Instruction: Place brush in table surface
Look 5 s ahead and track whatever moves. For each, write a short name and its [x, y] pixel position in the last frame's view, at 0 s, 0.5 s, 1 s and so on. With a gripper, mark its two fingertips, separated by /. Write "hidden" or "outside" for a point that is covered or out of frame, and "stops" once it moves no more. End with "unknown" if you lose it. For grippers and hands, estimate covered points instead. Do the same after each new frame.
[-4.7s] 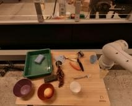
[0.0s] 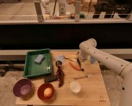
black brush: [80, 65] [80, 65] [80, 65] [80, 65] [80, 65] [80, 65] [80, 65] [81, 63] [81, 61] [82, 59] [83, 58]
black binder clip: [80, 54] [80, 54] [80, 54] [80, 54] [80, 54] [80, 54] [80, 54] [78, 54] [76, 54] [74, 53] [75, 53]
robot's right gripper: [83, 67]/[79, 56] [82, 67]/[78, 56] [82, 66]/[78, 56] [79, 66]/[80, 55] [78, 64]/[82, 55] [78, 64]/[83, 55] [78, 63]/[82, 57] [79, 61]/[80, 59] [80, 61]/[80, 60] [80, 58]/[81, 58] [82, 57]/[82, 57]

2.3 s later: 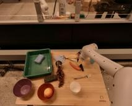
black brush: [80, 65] [80, 65] [81, 64] [81, 62] [82, 60] [83, 59] [84, 57] [85, 57] [85, 58] [87, 61] [87, 64]
black binder clip: [80, 54] [80, 54] [79, 54] [77, 54] [75, 54] [75, 53] [75, 52] [76, 51] [76, 52] [78, 55] [79, 58]
robot's right gripper: [78, 64]/[83, 54] [78, 64]/[83, 56] [79, 62]/[81, 58] [80, 61]/[80, 60] [80, 60]/[80, 59] [81, 58]/[81, 57] [82, 56]/[83, 56] [82, 55]/[83, 54] [84, 58]/[84, 57] [85, 62]/[86, 59] [84, 67]/[88, 59]

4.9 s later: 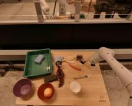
black brush: [87, 64] [87, 66] [87, 69] stops
robot's right gripper: [84, 66]/[87, 59] [83, 69]/[87, 60] [83, 69]/[86, 60] stops

